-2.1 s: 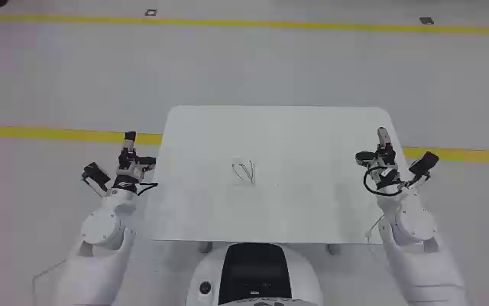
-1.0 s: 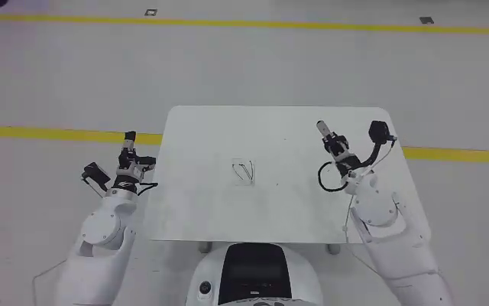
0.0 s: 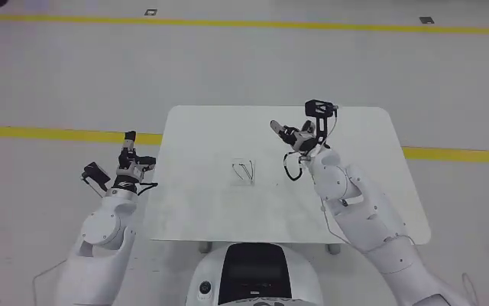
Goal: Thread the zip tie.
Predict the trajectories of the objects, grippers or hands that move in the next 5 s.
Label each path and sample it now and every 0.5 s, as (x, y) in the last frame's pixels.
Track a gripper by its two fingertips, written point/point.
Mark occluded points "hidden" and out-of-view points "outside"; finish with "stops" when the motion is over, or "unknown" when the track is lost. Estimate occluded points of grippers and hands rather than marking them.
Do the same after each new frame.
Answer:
robot's right gripper: (269, 123)/(305, 127) (234, 143)/(272, 133) (233, 146)/(271, 131) (224, 172)/(257, 151) (224, 176)/(256, 153) (220, 182)/(250, 160) (220, 183)/(250, 161) (220, 184)/(250, 162) (218, 179)/(249, 160) (227, 175)/(248, 163) (243, 172)/(243, 172)

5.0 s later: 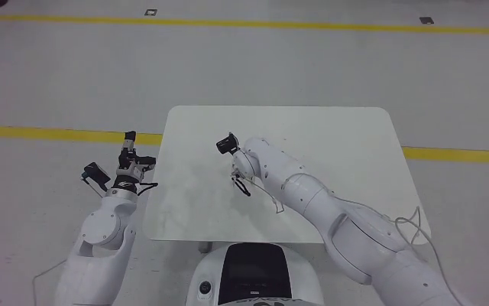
robot's right gripper: (243, 172)/(243, 172) (245, 175)/(245, 175) (249, 180)/(249, 179) (249, 181)/(250, 181) (247, 178)/(249, 176) (246, 179)/(252, 175) (247, 179)/(253, 176) (247, 180)/(251, 177) (246, 181)/(253, 177) (249, 178)/(250, 178) (245, 174)/(246, 174)

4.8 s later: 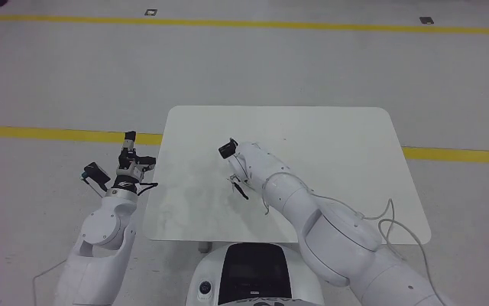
black zip tie: hidden hidden hidden (238, 170) (234, 167) (231, 163) (229, 158) (228, 155) (228, 153) (228, 150) (228, 147)
robot's left gripper: (148, 159)/(129, 132) (148, 159)/(129, 132) (148, 159)/(129, 132) (148, 159)/(129, 132) (148, 159)/(129, 132) (148, 159)/(129, 132) (148, 159)/(129, 132) (148, 159)/(129, 132) (142, 155)/(137, 134) (137, 149)/(145, 135) (136, 144)/(171, 150)
robot's right gripper: (247, 176)/(247, 176) (244, 171)/(244, 171) (242, 169)/(243, 169) (242, 168)/(242, 168) (235, 164)/(236, 164) (230, 162)/(230, 162) (230, 156)/(230, 156) (228, 155)/(228, 156) (229, 151)/(229, 151) (228, 149)/(228, 149) (227, 146)/(227, 146)

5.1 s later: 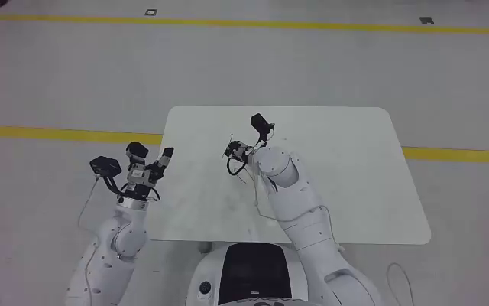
black zip tie: (228, 147) (227, 144) (224, 144) (223, 143) (221, 142) (216, 142) (213, 143) (212, 145) stops
robot's left gripper: (136, 143)/(172, 150) (149, 143)/(193, 168) (156, 140)/(196, 168) (162, 142)/(198, 170) (170, 141)/(200, 171) (180, 134)/(204, 167) (184, 134)/(207, 167) (184, 133)/(206, 166) (197, 142)/(206, 157) (201, 145)/(207, 156) (205, 151)/(205, 151)
robot's right gripper: (227, 146)/(227, 146) (227, 143)/(227, 143) (224, 143)/(224, 144) (224, 142)/(224, 142) (221, 141)/(221, 141) (216, 142)/(216, 142) (212, 143)/(212, 143) stops

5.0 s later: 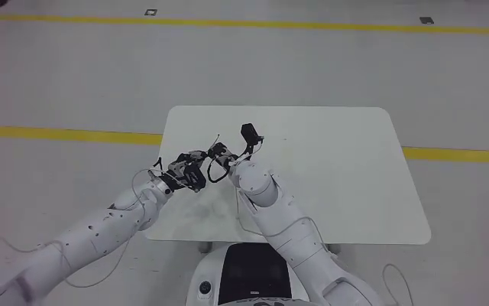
black zip tie: (211, 147) (208, 150) (207, 151) (207, 151) (208, 151) (208, 151) (208, 151) (199, 147) (198, 152) (206, 143) (213, 140)
robot's left gripper: (205, 151)/(205, 151) (202, 151)/(202, 152) (200, 153)/(201, 153) (200, 153)/(201, 153) (200, 153)/(201, 153) (200, 153)/(201, 153) (201, 153)/(201, 153) (190, 148)/(190, 149) (189, 154)/(189, 154) (194, 143)/(195, 143) (201, 142)/(201, 142)
robot's right gripper: (211, 145)/(211, 146) (210, 139)/(219, 151) (209, 133)/(228, 159) (209, 133)/(228, 159) (209, 133)/(228, 159) (220, 129)/(236, 155) (243, 124)/(254, 151) stops

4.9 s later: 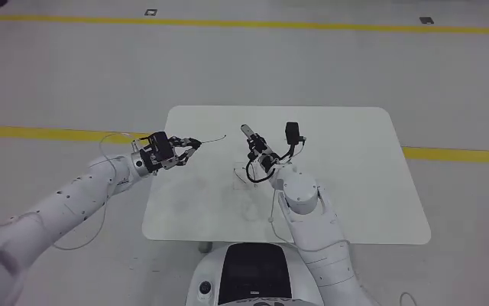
black zip tie: (211, 141) (220, 138) (223, 137) (219, 135) (214, 131) (215, 144) (214, 147) (213, 150) (213, 154) (213, 159) (212, 163)
robot's left gripper: (201, 142)/(201, 142) (211, 139)/(211, 139) (214, 137)/(214, 138) (210, 136)/(210, 136) (207, 131)/(207, 132) (208, 143)/(209, 143) (209, 147)/(209, 147) (208, 149)/(208, 149) (207, 157)/(207, 157) (207, 160)/(207, 160) (203, 162)/(203, 162)

